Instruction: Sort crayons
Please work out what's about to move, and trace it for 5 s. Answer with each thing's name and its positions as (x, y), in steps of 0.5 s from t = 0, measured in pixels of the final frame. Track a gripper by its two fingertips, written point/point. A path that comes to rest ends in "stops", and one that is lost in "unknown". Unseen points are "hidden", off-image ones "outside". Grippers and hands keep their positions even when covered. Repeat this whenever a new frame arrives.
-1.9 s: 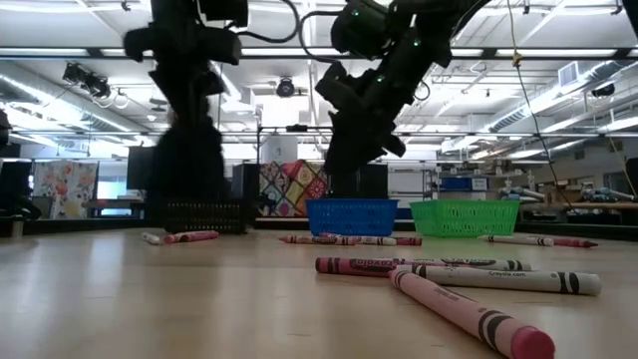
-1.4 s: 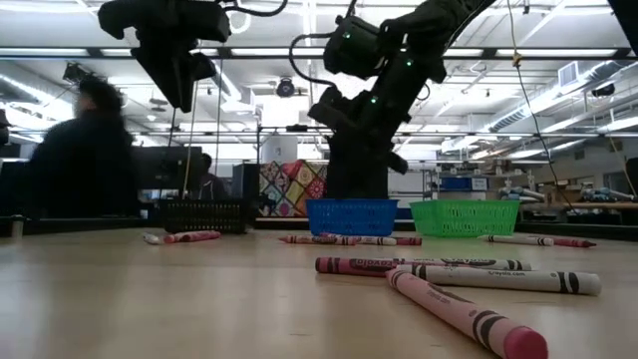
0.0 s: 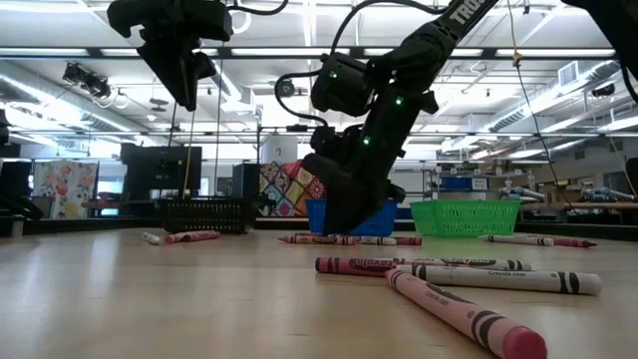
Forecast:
red crayon: (325, 236) (328, 236) (330, 229) (330, 199) (342, 190) (354, 182) (354, 186) hidden hidden hidden hidden
robot's left gripper: (191, 110)/(184, 106) (194, 110)/(186, 105) (194, 110)/(186, 105) (193, 110)/(186, 105) (193, 110)/(186, 105) (193, 110)/(187, 105) (199, 114)/(198, 108) (207, 145)/(206, 143) (214, 161)/(215, 161) (211, 171)/(214, 172) (189, 198)/(194, 200)
robot's right gripper: (332, 236)/(342, 237) (339, 239)/(343, 239) (338, 235)/(340, 236) (330, 187)/(332, 188) (351, 168)/(352, 169) (362, 180)/(363, 180) (359, 182)/(360, 182) (361, 195)/(362, 195) (363, 198)/(364, 197) (366, 193)/(369, 191) (360, 173)/(363, 172)

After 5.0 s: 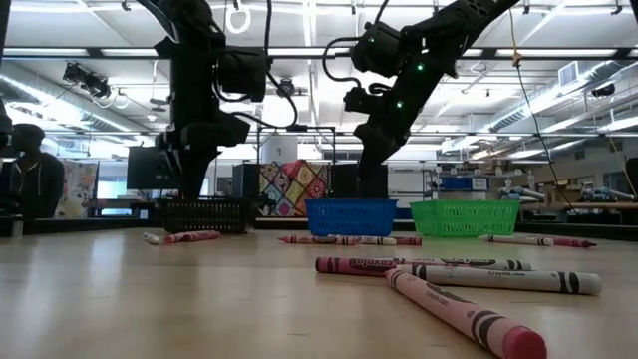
pink crayon: (193, 235) (193, 235) (193, 235) (193, 235) (192, 235) (190, 235) (185, 230) (180, 209) (190, 200) (199, 192) (207, 184)
robot's left gripper: (189, 198)/(194, 200) (197, 200)/(205, 200) (207, 218)/(215, 219) (203, 227)/(212, 229) (197, 239)/(205, 242) (202, 241)/(203, 242) (207, 230)/(208, 231) (202, 211)/(202, 211) (212, 175)/(212, 175) (225, 177)/(225, 177) (230, 185)/(230, 185)
robot's right gripper: (360, 173)/(363, 172) (359, 173)/(362, 171) (360, 174)/(363, 172) (359, 174)/(361, 172) (359, 174)/(362, 173) (359, 174)/(361, 172) (359, 174)/(361, 172) (359, 174)/(361, 172) (362, 176)/(364, 174) (362, 176)/(364, 174) (372, 180)/(374, 178)

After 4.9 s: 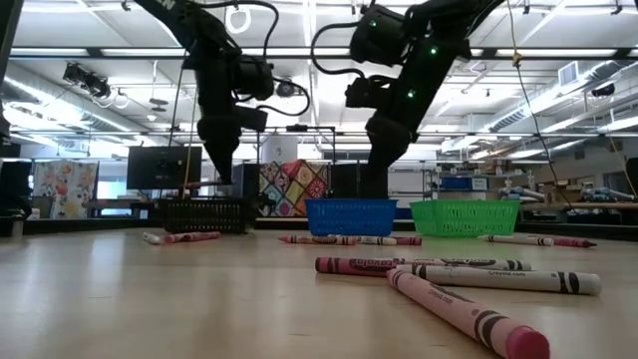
white crayon: (516, 239) (516, 239) (516, 239) (516, 239) (516, 239) (516, 239) (516, 239) (518, 239) (523, 239) (499, 237) (502, 237)
robot's left gripper: (229, 184)/(228, 184) (228, 200)/(228, 200) (226, 205)/(226, 206) (226, 203)/(226, 203) (231, 171)/(230, 170) (216, 151)/(212, 149) (200, 142)/(193, 140) (199, 142)/(193, 140) (199, 142)/(193, 140) (201, 142)/(194, 140) (204, 142)/(198, 139)
robot's right gripper: (368, 179)/(370, 177) (382, 166)/(385, 166) (432, 178)/(436, 177) (490, 195)/(493, 192) (511, 214)/(514, 211) (508, 217)/(510, 214) (498, 223)/(501, 221) (512, 240)/(514, 238) (516, 246)/(517, 246) (492, 236)/(492, 236) (495, 235)/(495, 235)

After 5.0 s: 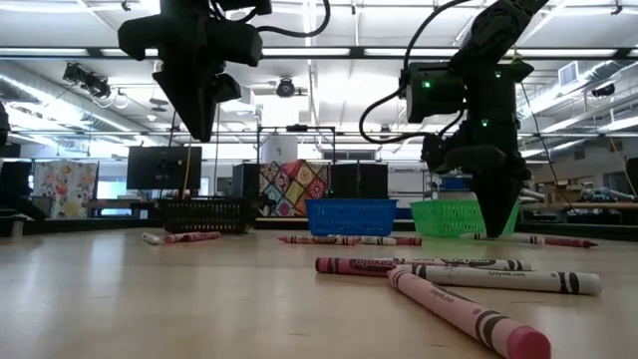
white crayon: (502, 237) (481, 213) (459, 188) (455, 188) (461, 202) hidden hidden hidden hidden hidden hidden
robot's left gripper: (204, 142)/(198, 139) (205, 142)/(198, 139) (208, 141)/(202, 139) (211, 140)/(206, 138) (213, 140)/(208, 137) (214, 140)/(209, 137) (226, 138)/(221, 135) (229, 168)/(222, 167) (246, 186)/(238, 185) (302, 179)/(295, 175) (326, 203)/(319, 202)
robot's right gripper: (495, 235)/(495, 235) (487, 217)/(487, 217) (457, 176)/(457, 176) (448, 184)/(448, 184) (456, 200)/(456, 200) (456, 202)/(459, 201) (449, 186)/(453, 185) (452, 160)/(456, 162) (459, 155)/(462, 159) (462, 157)/(465, 160) (464, 157)/(466, 160)

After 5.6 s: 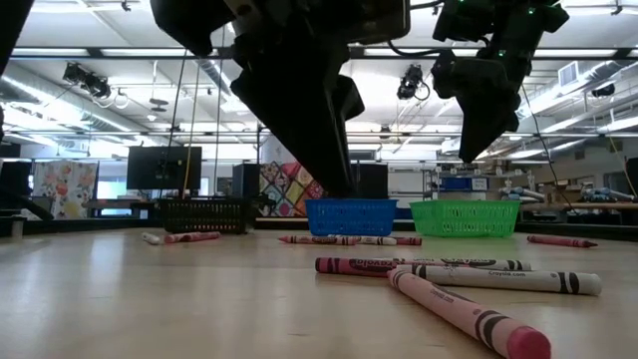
red crayon: (395, 267) (395, 267) (395, 267) (395, 268) (397, 269) (398, 255) (398, 197) (375, 187) (352, 177) (346, 180) hidden
pink crayon: (464, 311) (464, 311) (464, 311) (464, 311) (464, 311) (459, 315) (438, 330) (434, 330) stops
white crayon: (496, 278) (496, 278) (496, 278) (496, 278) (496, 278) (499, 284) (509, 308) (510, 310) stops
robot's left gripper: (343, 194)/(337, 192) (345, 238)/(339, 242) (339, 243)/(332, 247) (331, 268)/(323, 273) (326, 291)/(320, 297) (306, 262)/(304, 262) (329, 190)/(328, 190) (328, 165)/(327, 165) (330, 174)/(330, 174) (322, 183)/(321, 183) (329, 182)/(328, 182)
robot's right gripper: (463, 157)/(466, 160) (464, 156)/(467, 160) (465, 156)/(468, 159) (465, 156)/(468, 159) (466, 156)/(468, 159) (466, 156)/(468, 159) (467, 157)/(470, 160) (487, 163)/(489, 165) (490, 163)/(490, 166) (509, 167)/(508, 169) (504, 168)/(504, 168)

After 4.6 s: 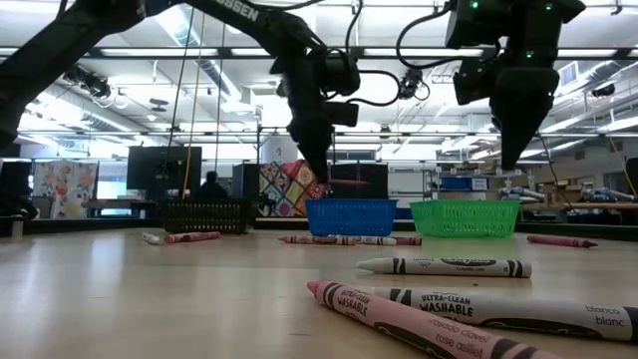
robot's left gripper: (324, 182)/(324, 182) (327, 182)/(326, 182) (309, 180)/(306, 179) (276, 168)/(270, 165) (238, 144)/(232, 140) (209, 160)/(203, 157) (222, 175)/(218, 174) (233, 172)/(229, 171) (237, 173)/(234, 172) stops
robot's right gripper: (507, 167)/(506, 169) (504, 167)/(504, 168) (457, 155)/(458, 157) (429, 169)/(429, 170) (415, 165)/(415, 167) (399, 186)/(400, 187) (394, 206)/(395, 206) (398, 215)/(398, 215) (403, 231)/(403, 229) (403, 232)/(404, 230) (401, 224)/(402, 223)

